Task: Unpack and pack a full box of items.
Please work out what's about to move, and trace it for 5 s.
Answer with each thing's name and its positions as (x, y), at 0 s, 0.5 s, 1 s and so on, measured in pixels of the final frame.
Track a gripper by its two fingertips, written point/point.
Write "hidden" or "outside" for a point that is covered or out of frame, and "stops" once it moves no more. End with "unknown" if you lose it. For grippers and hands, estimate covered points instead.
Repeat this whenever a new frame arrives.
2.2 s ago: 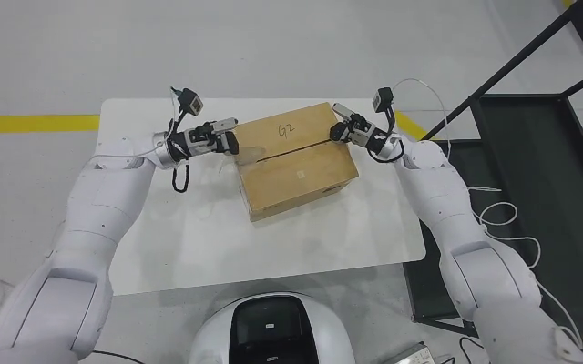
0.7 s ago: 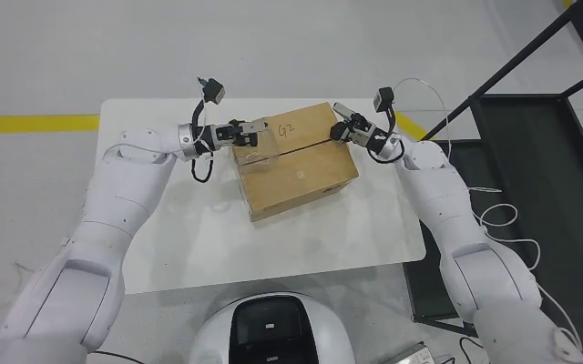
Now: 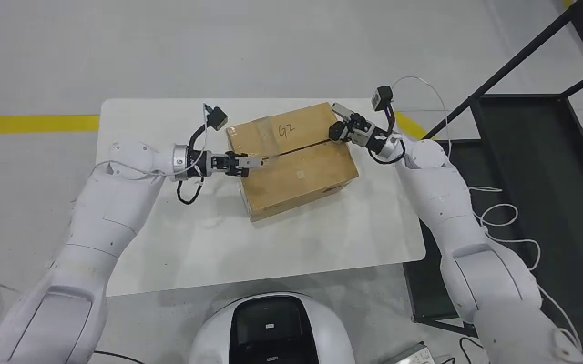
brown cardboard box: (292, 161) (292, 161) (292, 161) (292, 161) (292, 161) (292, 161) (296, 156) (297, 153) (297, 146) (298, 149) (300, 154)
clear tape strip: (264, 146) (264, 146) (265, 146) (268, 145) (275, 144) (275, 133) (270, 113) (255, 97) (236, 87) (253, 102) (280, 122)
robot's left gripper: (254, 166)/(261, 163) (261, 151)/(272, 149) (267, 142)/(281, 131) (271, 143)/(286, 130) (280, 144)/(285, 141) (283, 135)/(283, 135) (278, 113)/(278, 113) (261, 97)/(261, 97) (238, 90)/(238, 90) (266, 108)/(266, 108) (291, 128)/(291, 128)

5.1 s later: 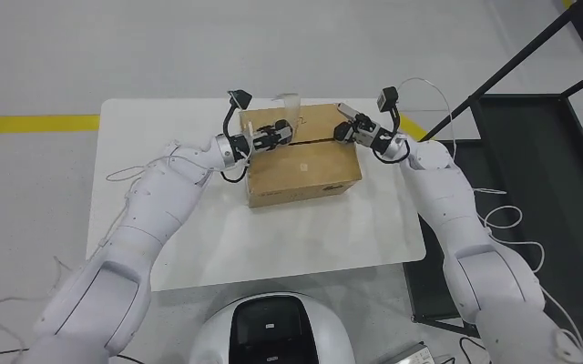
clear tape strip: (285, 126) (290, 129) (294, 131) (298, 132) (302, 134) stops
robot's left gripper: (294, 130)/(294, 130) (298, 136)/(299, 136) (299, 133)/(299, 134) (302, 136)/(307, 139) (296, 128)/(321, 144) (270, 94)/(287, 98) (221, 89)/(224, 83) (212, 102)/(207, 93) (192, 113)/(179, 99) stops
robot's right gripper: (341, 103)/(334, 128) (350, 98)/(338, 122) (417, 89)/(384, 112) (422, 101)/(388, 122) (425, 99)/(390, 120) (419, 103)/(371, 130) (329, 140)/(308, 174) (323, 132)/(302, 167) (266, 119)/(267, 154) (242, 121)/(251, 150) (252, 116)/(267, 144)

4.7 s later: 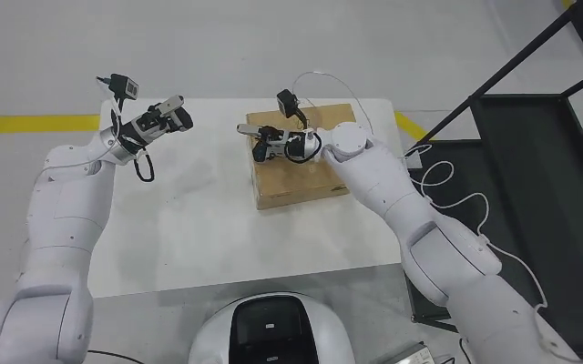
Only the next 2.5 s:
clear tape strip: (302, 135) (304, 137) (305, 143) stops
robot's right gripper: (239, 124)/(253, 152) (260, 116)/(277, 143) (284, 111)/(302, 138) (328, 108)/(339, 139) (377, 99)/(373, 135) unknown

